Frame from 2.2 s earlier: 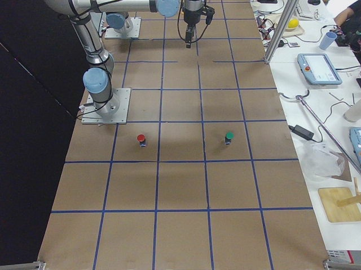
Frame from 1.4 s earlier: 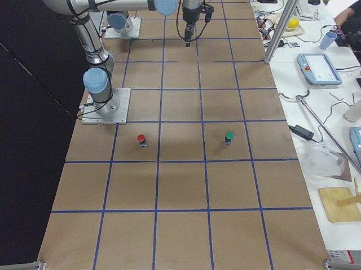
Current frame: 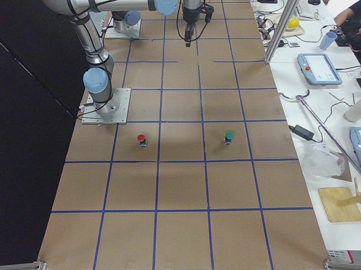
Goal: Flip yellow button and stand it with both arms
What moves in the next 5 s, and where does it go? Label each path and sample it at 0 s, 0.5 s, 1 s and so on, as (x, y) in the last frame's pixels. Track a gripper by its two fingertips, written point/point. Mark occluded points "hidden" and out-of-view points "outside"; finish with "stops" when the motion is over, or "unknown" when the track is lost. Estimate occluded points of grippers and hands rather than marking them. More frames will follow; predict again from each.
robot's left gripper: outside outside outside/(178, 3) (184, 4)/(177, 7) (185, 3)/(179, 7) (184, 5)/(180, 7) (184, 3)/(181, 5) (184, 1)/(181, 3) (189, 0)/(187, 0) (193, 1)/outside outside
robot's right gripper: (191, 36)/(188, 47) (191, 36)/(188, 47) (191, 36)/(188, 47) (191, 36)/(188, 47) (191, 36)/(188, 47) (191, 36)/(188, 47) (191, 36)/(188, 47) (193, 36)/(190, 47) (196, 34)/(189, 46) (198, 20)/(185, 30) (204, 10)/(189, 18)

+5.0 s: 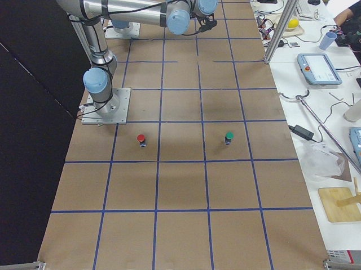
robot's right gripper: (205, 10)/(190, 17) (207, 2)/(191, 8) outside/(190, 1) outside outside outside outside outside outside outside (204, 0)/(196, 2)

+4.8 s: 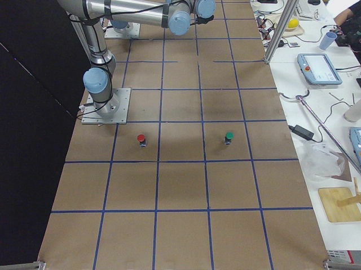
yellow push button: hidden hidden hidden hidden (192, 119) (193, 123) (195, 131) (192, 134) (188, 135) (186, 137) (184, 139)
robot's left gripper: outside outside (188, 4)/outside outside/(186, 2) outside outside outside stops
robot's right gripper: outside (208, 12)/(201, 15) (204, 43)/(199, 48) (198, 77)/(194, 82) (195, 109)/(191, 113) (200, 123)/(194, 126) (201, 130)/(195, 133) (198, 133)/(192, 135) (193, 135)/(186, 137) (190, 137)/(184, 139) (189, 139)/(182, 141)

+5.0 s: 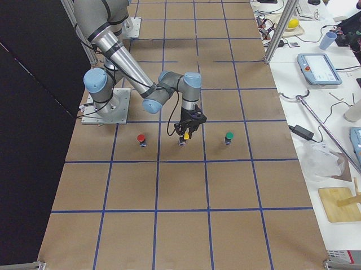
robot's right gripper: (189, 139)/(182, 141) (189, 139)/(182, 141) (191, 138)/(180, 140) (197, 132)/(182, 137) (203, 116)/(191, 124) (201, 82)/(194, 93) (187, 46)/(185, 56) (181, 39)/(179, 50) stops

